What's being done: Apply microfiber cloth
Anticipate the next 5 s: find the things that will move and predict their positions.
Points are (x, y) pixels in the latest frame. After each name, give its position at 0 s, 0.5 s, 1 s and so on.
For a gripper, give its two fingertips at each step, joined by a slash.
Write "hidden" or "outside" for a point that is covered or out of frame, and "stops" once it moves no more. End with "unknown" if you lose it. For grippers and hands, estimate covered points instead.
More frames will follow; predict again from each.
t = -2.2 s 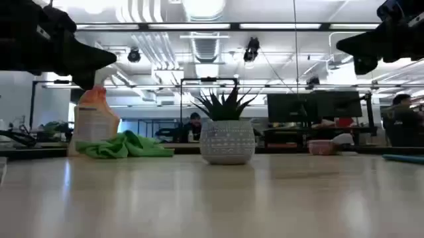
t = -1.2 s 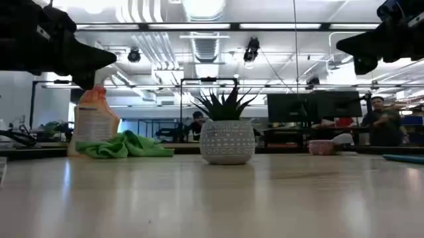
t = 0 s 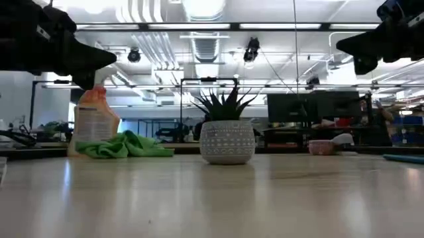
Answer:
left gripper: (117, 58)/(115, 60) (117, 58)/(115, 60) (117, 58)/(115, 60) (117, 57)/(115, 60) (118, 55)/(116, 58) (120, 56)/(118, 56) (126, 83)/(121, 71) (134, 95)/(126, 85) (151, 108)/(141, 107) (159, 126)/(142, 123) (160, 146)/(142, 141)
right gripper: (336, 45)/(339, 48) (336, 45)/(339, 48) (336, 45)/(339, 48) (335, 44)/(338, 46) (334, 38)/(336, 41) (334, 35)/(336, 39) (336, 34)/(338, 37) (335, 36)/(337, 38) (329, 42)/(331, 44) (318, 47)/(320, 50) (316, 46)/(319, 49)

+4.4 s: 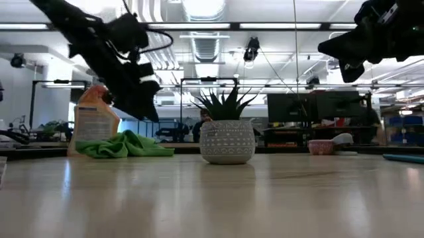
green microfiber cloth: (124, 146) (124, 147) (123, 147) (120, 147) (138, 141) (142, 131) (135, 137) (152, 150) (182, 150) (192, 145) (233, 122)
succulent in patterned pot: (227, 128) (227, 128) (227, 128) (227, 128) (227, 128) (227, 128) (227, 128) (226, 129) (217, 131) (213, 132) (213, 132)
left gripper: (158, 122)/(142, 119) (160, 142)/(142, 137) (158, 155)/(143, 150) (152, 155)/(146, 153) (160, 119)/(155, 120) (146, 84)/(142, 86) (202, 98)/(198, 102) (244, 138)/(239, 140) (243, 133)/(239, 137) (254, 125)/(250, 128) (250, 59)/(246, 63)
right gripper: (318, 47)/(320, 50) (316, 46)/(319, 49) (315, 46)/(318, 49) (315, 46)/(318, 49) (315, 42)/(318, 46) (315, 39)/(318, 42) (315, 37)/(317, 40) (314, 39)/(317, 42) (309, 54)/(311, 57) (301, 70)/(303, 73) (288, 76)/(291, 79)

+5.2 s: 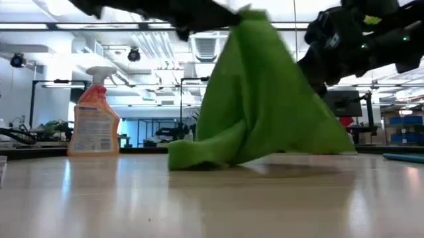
green microfiber cloth: (260, 108) (258, 143) (256, 148) (214, 140) (200, 150) (185, 153) (171, 154) (168, 155) (156, 158) (146, 158) (137, 158)
teal tablet: (419, 159) (419, 159) (419, 159) (419, 159) (419, 159) (419, 159) (419, 159) (418, 159) (411, 159) (378, 161) (344, 163)
left gripper: (241, 19)/(238, 22) (205, 102)/(201, 105) (173, 121)/(169, 124) (117, 93)/(113, 97) (94, 118)/(88, 122) (125, 107)/(113, 109) (163, 97)/(147, 97) (168, 138)/(160, 141) (134, 146)/(129, 148) (152, 144)/(147, 146) (169, 142)/(164, 143)
right gripper: (282, 77)/(286, 80) (258, 96)/(264, 97) (261, 134)/(268, 134) (274, 135)/(279, 136) (312, 118)/(316, 119) (370, 128)/(374, 128) (418, 145)/(422, 144) (412, 157)/(417, 157) (400, 153)/(406, 153) (354, 153)/(360, 153) (308, 153)/(314, 153)

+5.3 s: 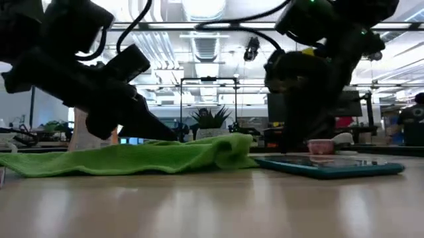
green microfiber cloth: (131, 158) (127, 157) (123, 157) stops
left gripper: (180, 140)/(175, 142) (161, 143)/(156, 145) (143, 146)/(138, 148) (136, 108)/(132, 110) (133, 61)/(129, 63) (142, 67)/(137, 73) (158, 75)/(154, 86) (208, 92)/(203, 108) (256, 128)/(243, 140) (266, 140)/(254, 152) (267, 144)/(254, 159)
right gripper: (281, 153)/(286, 153) (291, 154)/(296, 154) (300, 154)/(305, 154) (292, 140)/(297, 141) (280, 123)/(285, 124) (289, 124)/(295, 125) (305, 125)/(311, 127) (346, 133)/(355, 136) (373, 158)/(395, 162) (359, 156)/(387, 165) (353, 162)/(383, 176)

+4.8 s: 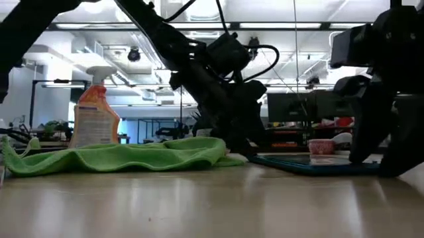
green microfiber cloth: (122, 157) (122, 157) (122, 156) (111, 157) (113, 157) (114, 157) (111, 155) (112, 154) (107, 156) (99, 157) (98, 157)
teal tablet: (324, 165) (319, 165) (309, 160) (290, 166) (298, 166) (298, 164) (277, 161) (269, 168) (255, 173) (227, 169) (229, 163)
left gripper: (268, 143)/(256, 158) (266, 145)/(252, 161) (243, 136)/(232, 149) (216, 134)/(204, 158) (228, 139)/(217, 159) (236, 141)/(224, 159) (221, 143)/(213, 157) (211, 148)/(206, 157) (180, 154)/(177, 160) (147, 158)/(147, 165) (157, 149)/(151, 160)
right gripper: (354, 162)/(385, 176) (352, 161)/(380, 175) (352, 150)/(380, 171) (364, 153)/(390, 170) (366, 157)/(391, 172) (361, 160)/(384, 174) (349, 163)/(361, 171) (345, 154)/(359, 161) (331, 154)/(349, 164) (304, 159)/(313, 168) (299, 162)/(306, 165)

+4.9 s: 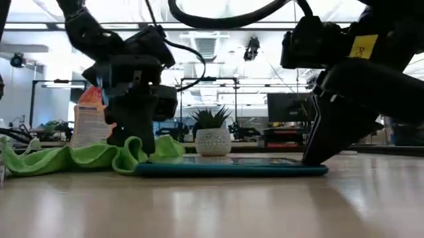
green microfiber cloth: (95, 157) (109, 157) (116, 158) stops
teal tablet: (231, 166) (223, 150) (222, 139) (226, 130) (228, 123) (211, 120) (203, 118) (210, 116) (215, 117) (224, 123) (240, 136)
left gripper: (150, 154)/(144, 165) (184, 131)/(178, 141) (199, 113)/(192, 123) (199, 103)/(194, 112) (194, 110)/(189, 117) (178, 108)/(173, 115) (171, 111)/(166, 117) (174, 109)/(169, 116) (165, 108)/(161, 120) (158, 95)/(154, 108) (153, 65)/(149, 75)
right gripper: (304, 162)/(311, 165) (279, 162)/(286, 166) (265, 160)/(272, 165) (261, 154)/(268, 158) (262, 125)/(269, 129) (255, 98)/(261, 100) (252, 132)/(263, 136) (260, 134)/(271, 138) (268, 130)/(280, 137) (277, 134)/(290, 140) (290, 151)/(304, 151)

